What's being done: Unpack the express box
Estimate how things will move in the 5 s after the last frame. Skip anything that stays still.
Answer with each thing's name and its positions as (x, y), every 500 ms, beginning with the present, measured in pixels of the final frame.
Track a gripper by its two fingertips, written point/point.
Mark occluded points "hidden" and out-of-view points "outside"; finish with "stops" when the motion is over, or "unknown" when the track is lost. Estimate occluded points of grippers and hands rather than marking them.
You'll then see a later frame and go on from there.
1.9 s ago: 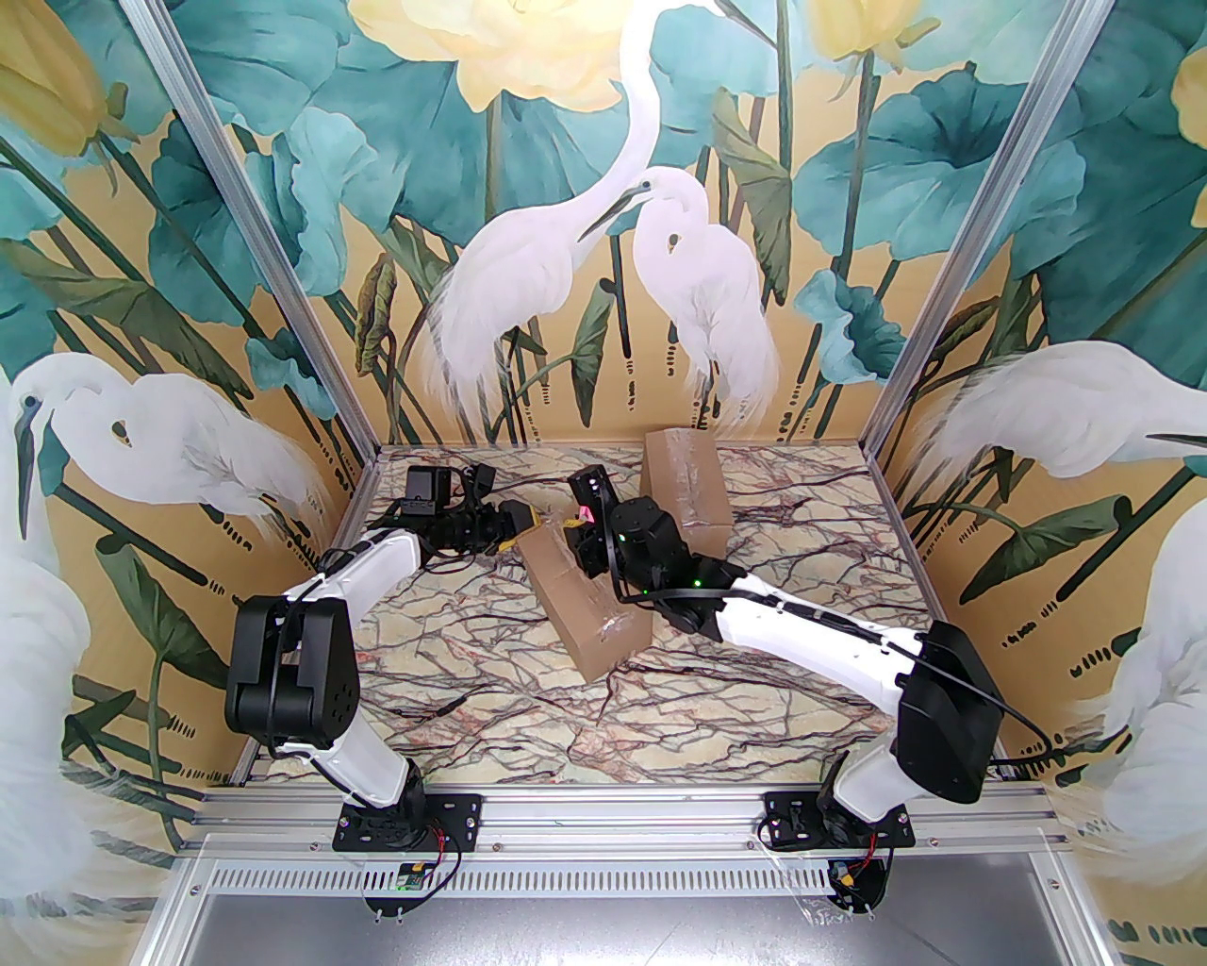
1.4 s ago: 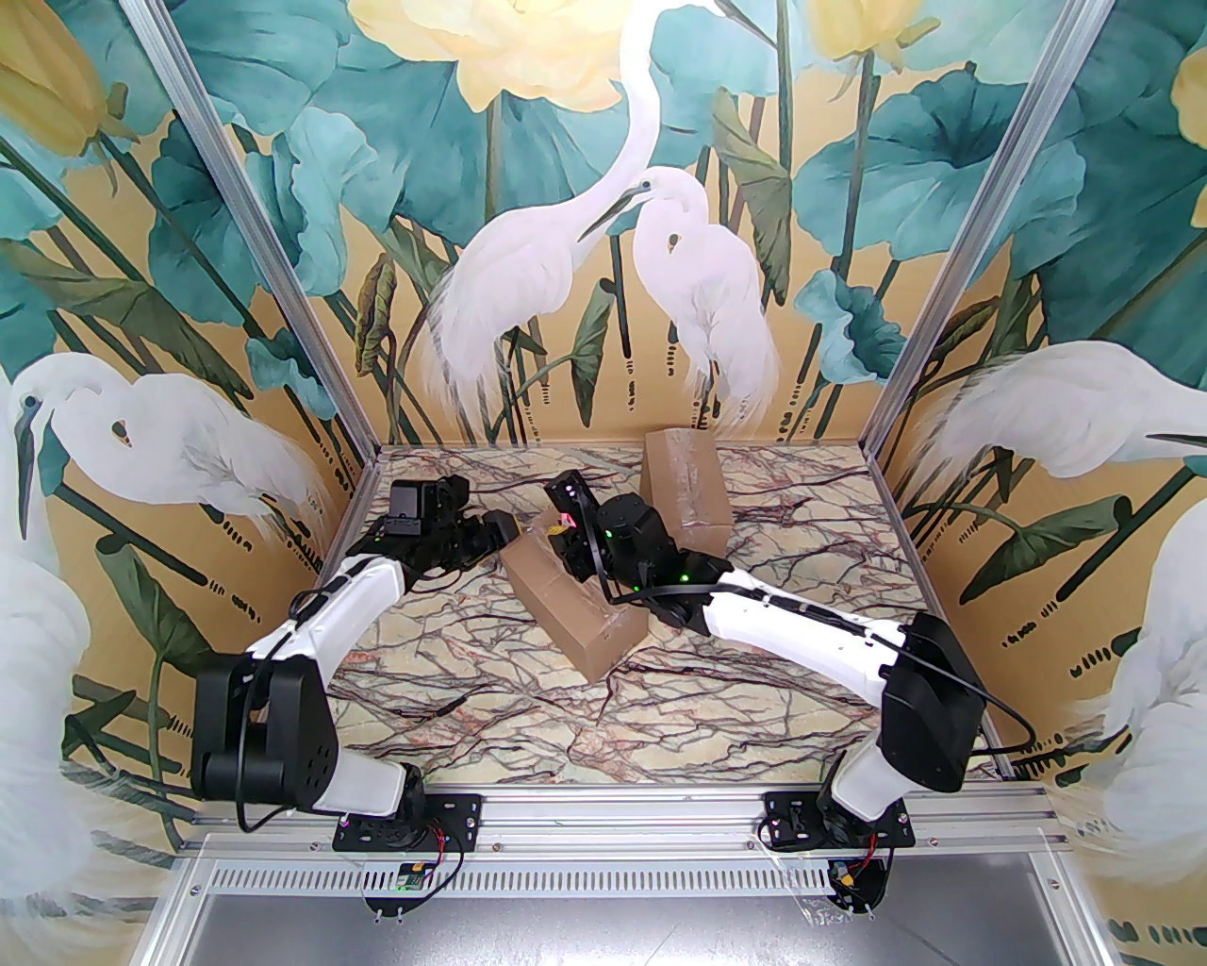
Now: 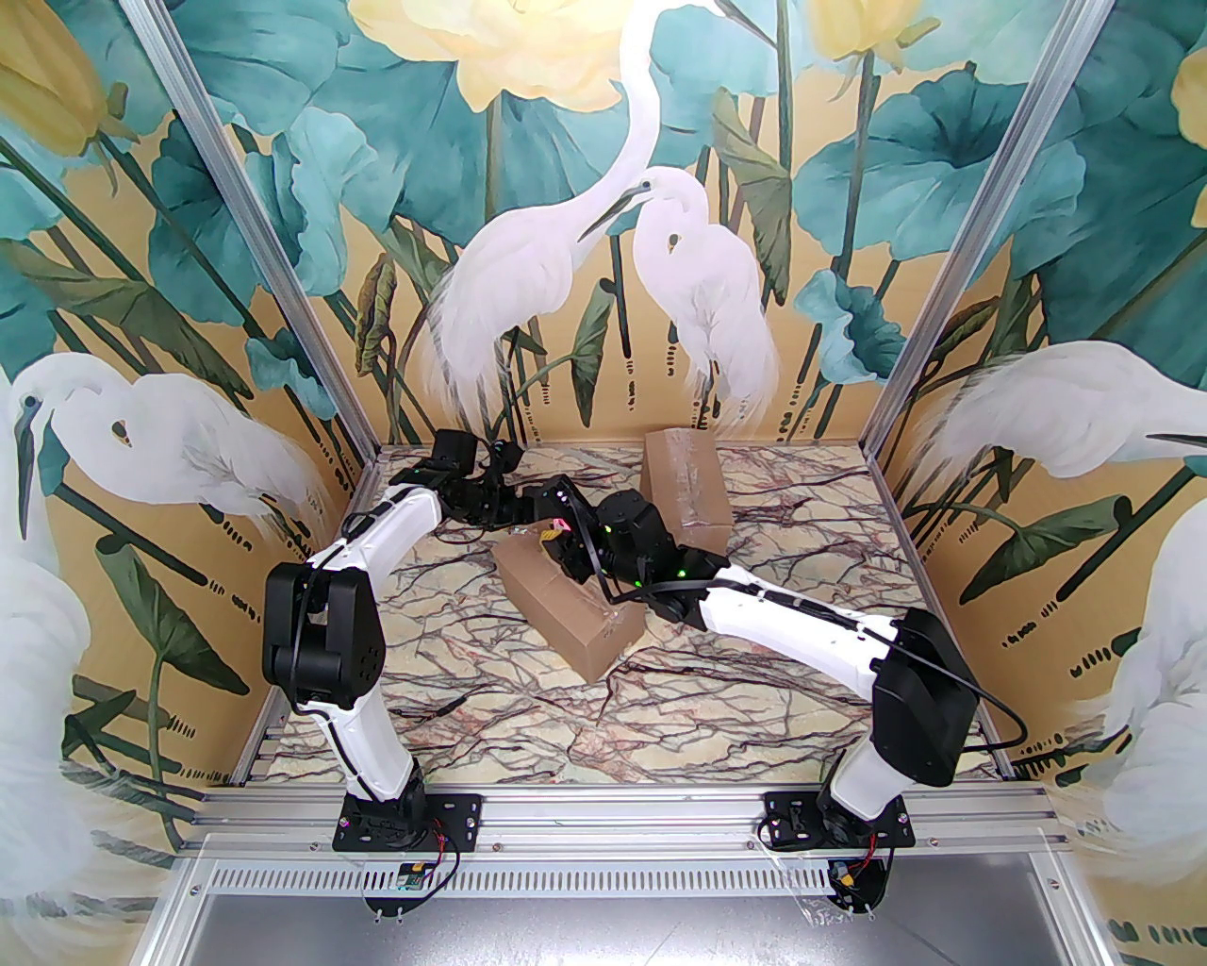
pink utility knife: (554, 540) (566, 541) (578, 545) (578, 546) (570, 545) (564, 543) (564, 543) (564, 543) (568, 546) (577, 550) (590, 556)
left gripper: (526, 532)/(536, 513) (532, 533)/(542, 515) (537, 532)/(547, 515) (538, 533)/(547, 515) (533, 545)/(543, 523) (530, 556)/(540, 531) (536, 562)/(543, 535) (544, 567)/(547, 539) (550, 565)/(551, 537) (558, 560)/(559, 531) (562, 557)/(560, 529)
right gripper: (541, 540)/(549, 532) (554, 540)/(561, 533) (565, 543)/(573, 535) (565, 545)/(572, 537) (557, 544)/(564, 537) (551, 543)/(558, 536) (551, 543)/(558, 536) (551, 543)/(558, 536) (555, 546)/(563, 539) (562, 549)/(570, 541) (575, 555)/(583, 548)

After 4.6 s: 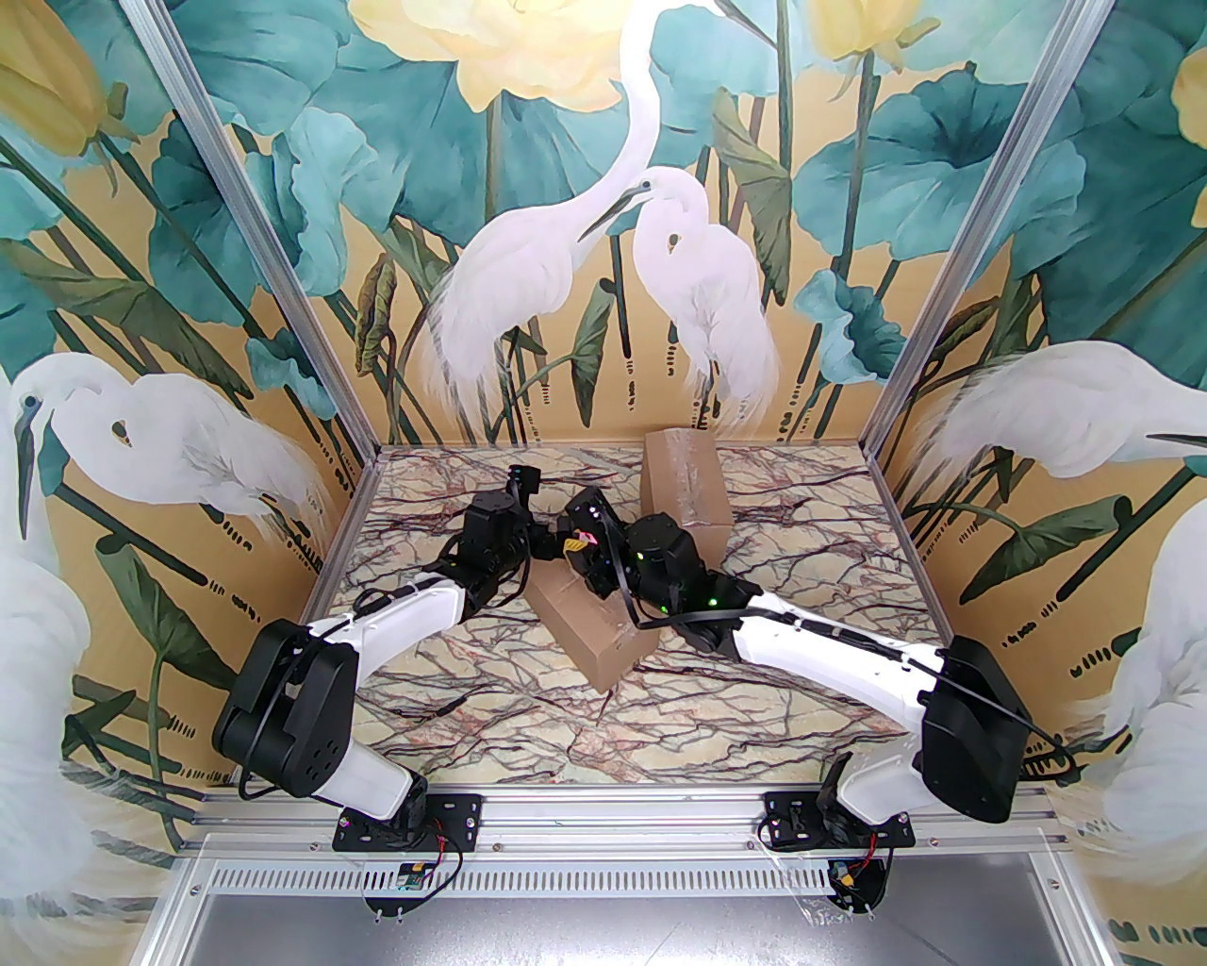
taped cardboard box: (592, 602) (593, 602) (594, 602) (585, 603) (571, 604) (552, 602) (551, 601) (555, 599) stops
pink utility knife: (579, 551) (593, 558) (607, 564) (606, 562) (600, 557) (590, 549) (589, 549) (591, 546) (592, 542) (592, 533) (590, 523)
left gripper: (560, 558)/(560, 530) (563, 557)/(560, 529) (566, 555)/(560, 528) (555, 555)/(543, 529) (539, 555)/(522, 530) (518, 549)/(508, 523) (540, 528)/(538, 505) (555, 546)/(558, 521) (560, 546)/(569, 519) (557, 558)/(553, 517) (553, 613)/(513, 536)
right gripper: (564, 549)/(571, 541) (578, 557)/(586, 549) (592, 564)/(600, 557) (590, 562)/(598, 555) (583, 558)/(590, 551) (574, 551)/(581, 543) (572, 550)/(579, 543) (574, 547)/(582, 539) (573, 541)/(581, 533) (571, 533)/(578, 525) (571, 526)/(575, 517)

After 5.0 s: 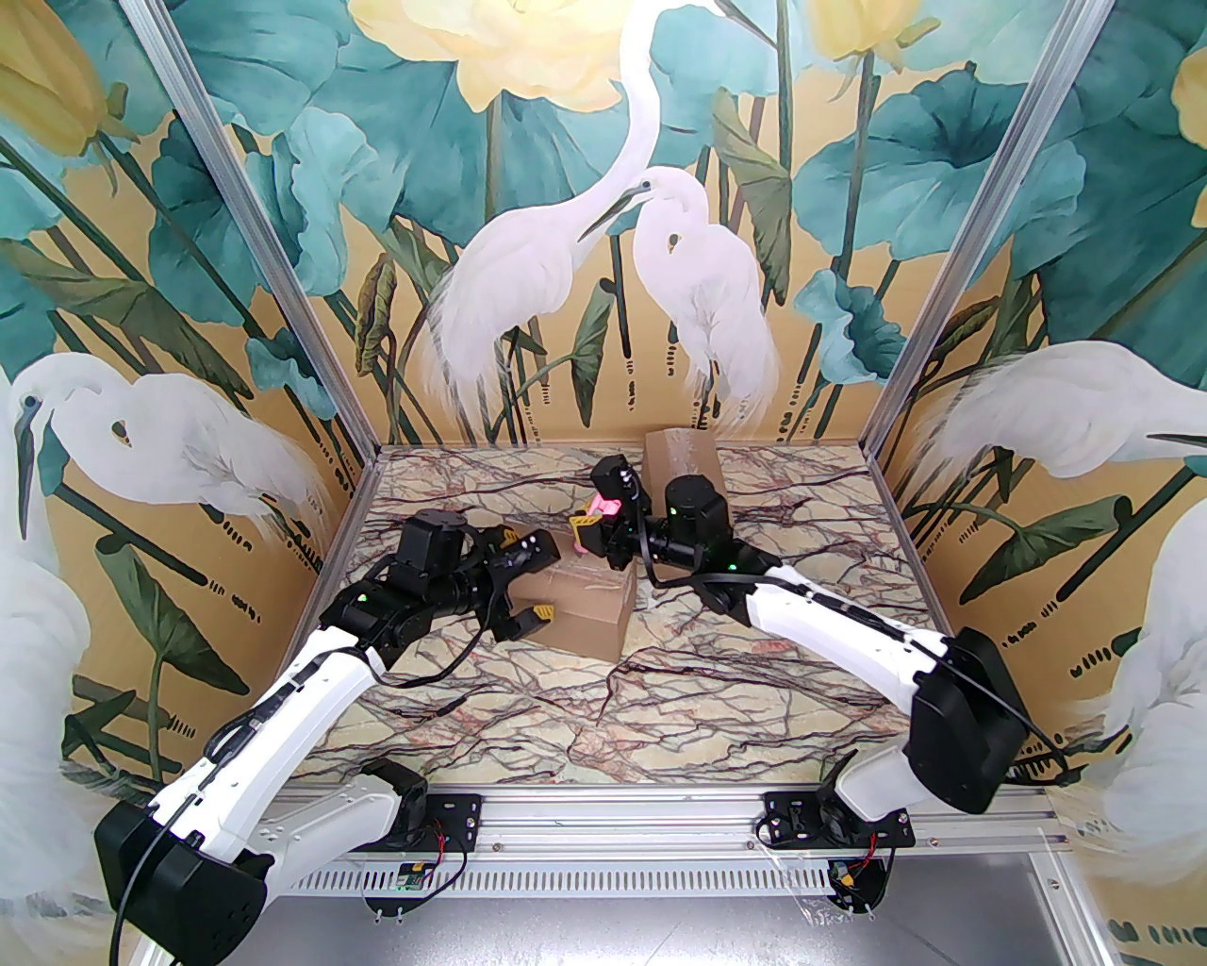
pink utility knife: (590, 523) (588, 523) (586, 523) (585, 523) (589, 524) (602, 527) (602, 519) (596, 520) (594, 524) (605, 526) (622, 526)
left gripper: (553, 613)/(513, 536) (555, 617)/(524, 539) (558, 620)/(536, 543) (560, 621)/(545, 545) stops
right gripper: (571, 526)/(575, 517) (569, 527)/(573, 518) (566, 528)/(570, 520) (564, 528)/(568, 521) (569, 528)/(573, 520) (581, 530)/(585, 523) (582, 522)/(586, 513) (577, 524)/(580, 516) (575, 528)/(579, 520) (584, 530)/(588, 523) (601, 530)/(605, 522)

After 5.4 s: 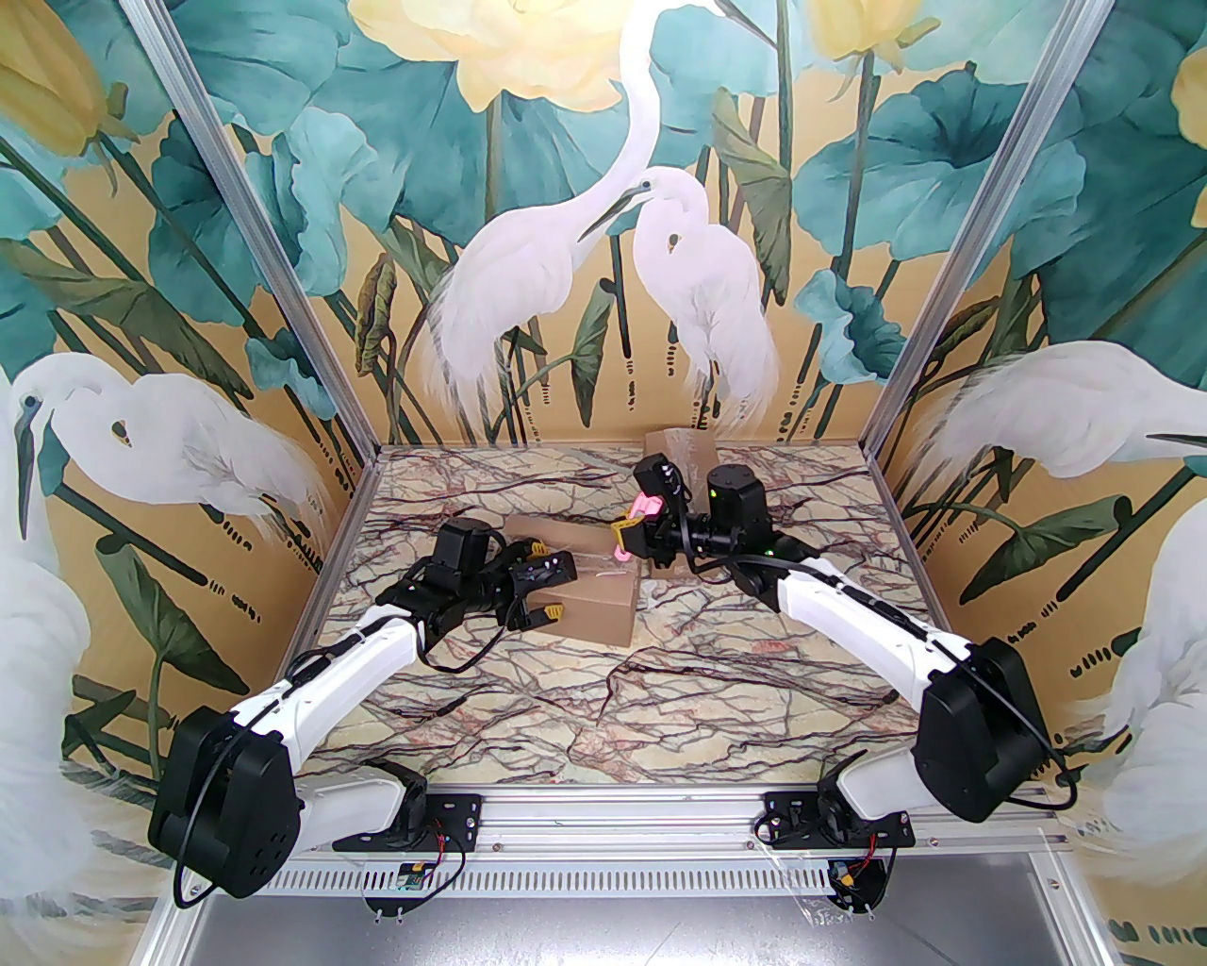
pink utility knife: (634, 525) (643, 526) (640, 522) (636, 518) (640, 520) (658, 525) (678, 524) stops
left gripper: (560, 611)/(547, 547) (562, 611)/(549, 549) (561, 613)/(549, 551) (560, 615)/(549, 553) (560, 616)/(550, 554) (559, 616)/(549, 554) (558, 619)/(546, 552) (563, 626)/(550, 548) (589, 622)/(575, 544) (598, 625)/(583, 545) (599, 624)/(583, 545)
right gripper: (613, 530)/(617, 521) (622, 532)/(626, 525) (619, 529)/(623, 520) (616, 525)/(619, 516) (620, 527)/(623, 518) (637, 532)/(641, 522) (657, 528)/(663, 518) (666, 516)/(672, 504) stops

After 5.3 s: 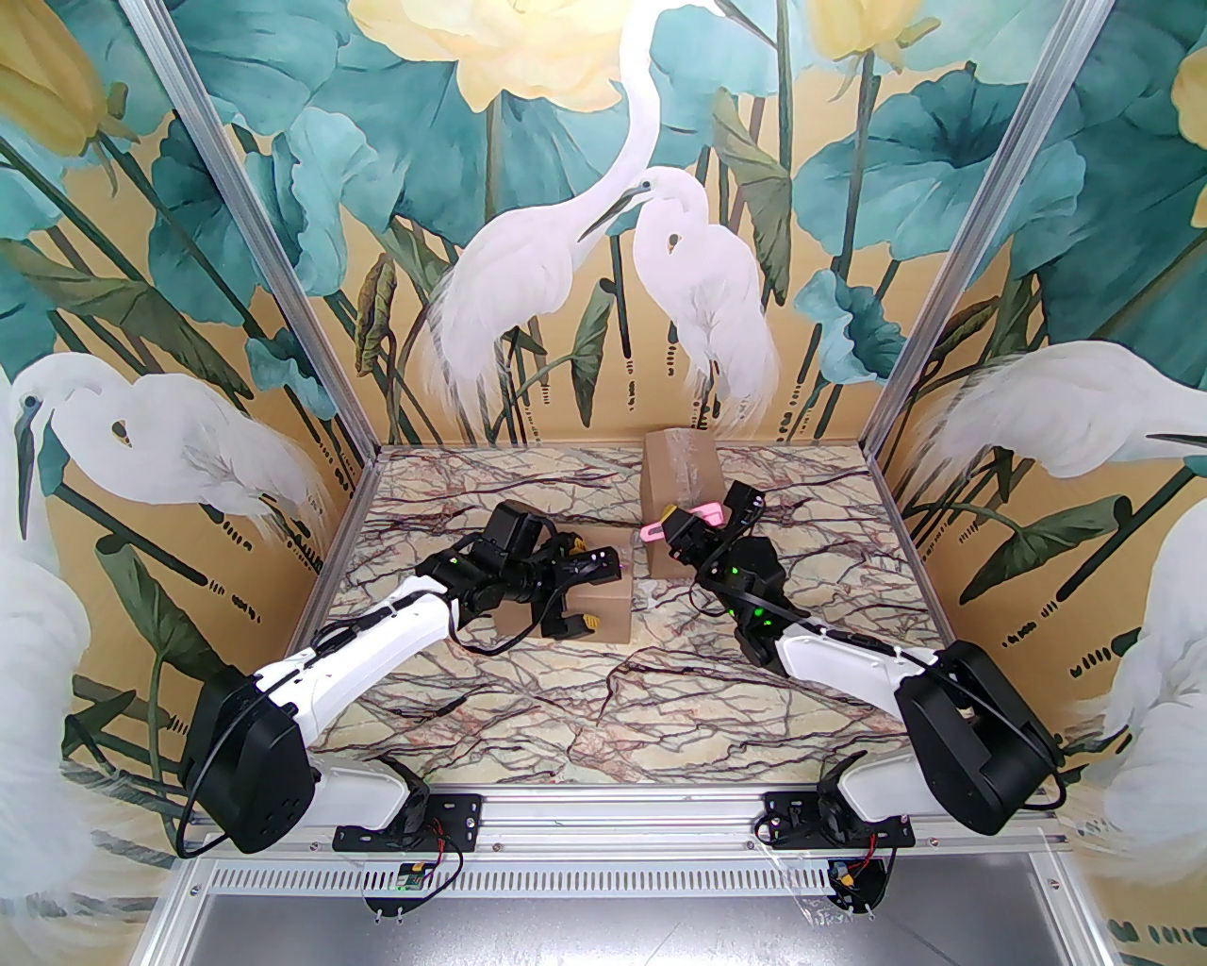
pink utility knife: (683, 523) (688, 530) (695, 555) (700, 568) (699, 566) (697, 566) (694, 569) (692, 572) (692, 564) stops
left gripper: (600, 623)/(583, 545) (590, 640)/(579, 560) (591, 644)/(580, 565) (592, 649)/(583, 569) (592, 651)/(585, 570) (593, 650)/(585, 570) (597, 643)/(582, 566) (602, 631)/(580, 559) (612, 619)/(585, 554) stops
right gripper: (664, 519)/(673, 508) (671, 526)/(681, 515) (678, 550)/(688, 539) (682, 562)/(691, 551) stops

